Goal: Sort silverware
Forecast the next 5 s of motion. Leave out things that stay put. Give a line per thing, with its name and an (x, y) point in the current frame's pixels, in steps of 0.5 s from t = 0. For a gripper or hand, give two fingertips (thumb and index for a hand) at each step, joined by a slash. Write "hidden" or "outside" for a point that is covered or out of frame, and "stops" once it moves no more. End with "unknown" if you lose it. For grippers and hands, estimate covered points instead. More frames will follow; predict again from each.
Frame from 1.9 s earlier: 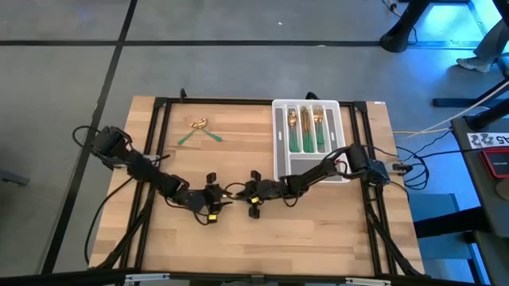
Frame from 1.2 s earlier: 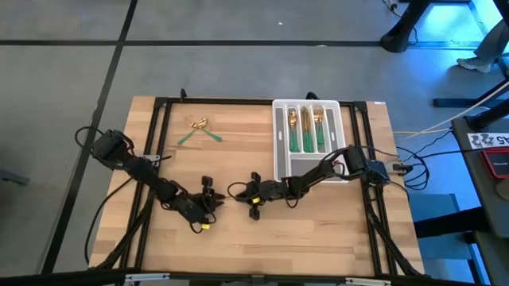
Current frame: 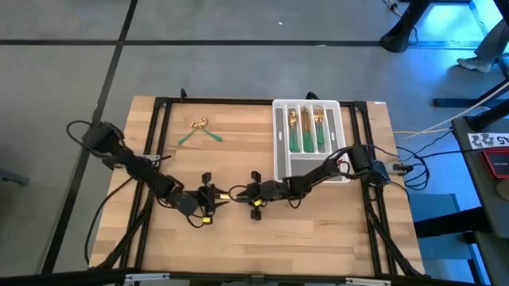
robot's left gripper: (230, 194)/(230, 202) (224, 190)/(224, 197) (227, 185)/(229, 193) (225, 188)/(225, 200) (225, 191)/(224, 199) (226, 190)/(226, 197) (226, 195)/(226, 196) (226, 196)/(226, 196) (226, 192)/(226, 196) (208, 167)/(212, 177) (205, 170)/(209, 179)
robot's right gripper: (235, 198)/(235, 196) (232, 201)/(233, 192) (237, 199)/(238, 198) (236, 199)/(236, 198) (235, 196)/(235, 195) (233, 198)/(233, 197) (231, 201)/(232, 196) (239, 199)/(239, 191) (245, 197)/(245, 196) (269, 185)/(269, 184) (311, 148)/(312, 148)

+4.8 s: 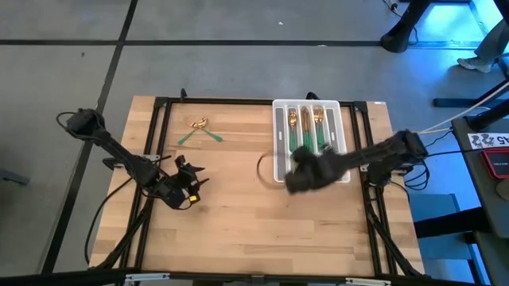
gold fork with green handle: (206, 132) (206, 132) (206, 132) (206, 132) (206, 132) (206, 132) hidden hidden hidden hidden (242, 184)
gold spoon with green handle: (192, 131) (192, 131) (192, 131) (192, 131) (192, 131) (193, 133) (196, 141) (200, 149) stops
robot's left gripper: (206, 169)/(210, 178) (206, 171)/(209, 180) (206, 172)/(209, 180) (206, 153)/(211, 158) (203, 133)/(209, 142) (204, 125)/(204, 131) (207, 137)/(207, 137) (222, 154)/(222, 154) (248, 183)/(247, 183) (254, 185)/(250, 192) (223, 173)/(224, 182)
robot's right gripper: (302, 159)/(302, 159) (315, 139)/(315, 139) (308, 137)/(311, 136) (301, 140)/(305, 136) (289, 180)/(291, 174) (290, 183)/(292, 177) (290, 187)/(293, 181) (289, 184)/(292, 179) (286, 185)/(289, 180) (267, 209)/(269, 203) (240, 199)/(243, 191)

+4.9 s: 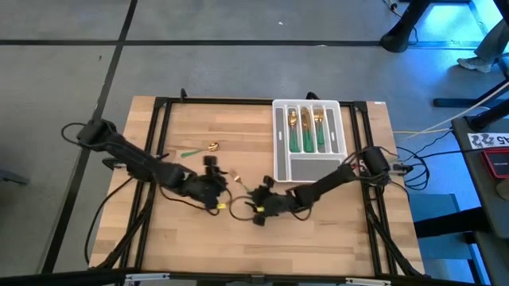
gold fork with green handle: (243, 184) (242, 184) (250, 184) (289, 172) (321, 132) stops
gold spoon with green handle: (200, 150) (200, 150) (200, 150) (200, 150) (200, 150) (200, 150) (200, 150) (200, 150) (211, 154) (221, 158) (237, 160)
robot's left gripper: (229, 174)/(229, 183) (216, 176)/(219, 184) (209, 171)/(213, 178) (204, 168)/(209, 175) (204, 168)/(209, 175) (205, 168)/(210, 175) (205, 169)/(210, 176) (202, 156)/(207, 162) (203, 148)/(207, 153) (201, 154)/(202, 157) (239, 162)/(239, 162)
robot's right gripper: (244, 203)/(247, 195) (237, 188)/(241, 183) (253, 185)/(253, 185) (294, 173)/(295, 173) (322, 133)/(322, 133) (320, 123)/(320, 123) (317, 123)/(324, 120) (300, 138)/(309, 132) (294, 190)/(300, 181) (301, 206)/(306, 196) (311, 221)/(314, 209)

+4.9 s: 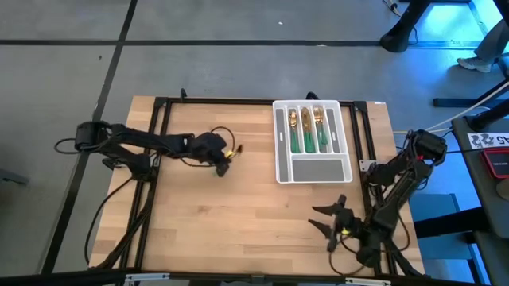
gold spoon with green handle: (229, 160) (262, 160) (279, 160) (279, 160) (279, 159) (282, 154) (290, 138) (294, 130) stops
robot's left gripper: (230, 162)/(230, 162) (270, 154)/(270, 154) (281, 160)/(281, 160) (281, 158)/(281, 158) (280, 156)/(280, 156) (276, 154)/(277, 158) (246, 140)/(249, 152) (222, 146)/(227, 156) (218, 147)/(222, 157) stops
robot's right gripper: (309, 220)/(312, 209) (308, 215)/(312, 204) (280, 193)/(286, 182) (269, 175)/(275, 164) (275, 162)/(278, 159) (279, 161)/(279, 161) (292, 147)/(292, 147) (299, 147)/(299, 147) (296, 154)/(296, 154) (294, 144)/(294, 145) (294, 142)/(295, 143)

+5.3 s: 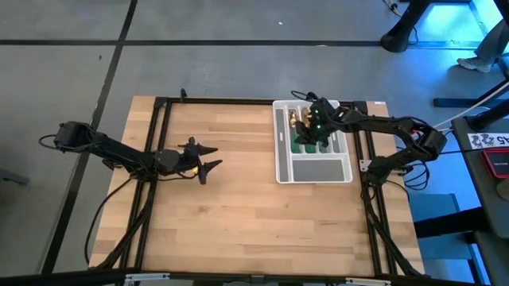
human hand: outside outside outside outside outside outside outside outside outside (97, 60)/(100, 59) (69, 30)/(73, 30)
robot's left gripper: (219, 150)/(222, 161) (219, 151)/(223, 162) (220, 147)/(223, 157) (220, 144)/(222, 155) (217, 132)/(220, 142) (211, 138)/(212, 150) (200, 134)/(203, 145) (200, 140)/(203, 151) stops
robot's right gripper: (294, 141)/(296, 142) (292, 122)/(296, 122) (317, 155)/(319, 148) (315, 165)/(318, 155) (328, 157)/(328, 156) (321, 170)/(321, 170) (321, 173)/(321, 172) (318, 160)/(318, 160) stops

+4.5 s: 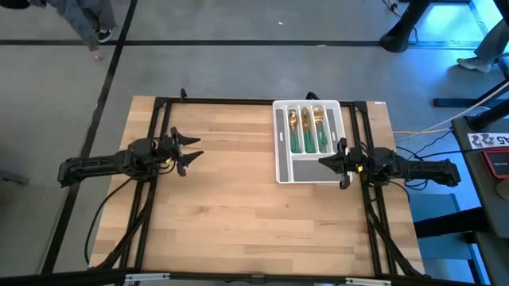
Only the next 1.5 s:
human hand: (97, 60)/(100, 59) (69, 30)/(73, 30) (52, 12)/(57, 12) outside

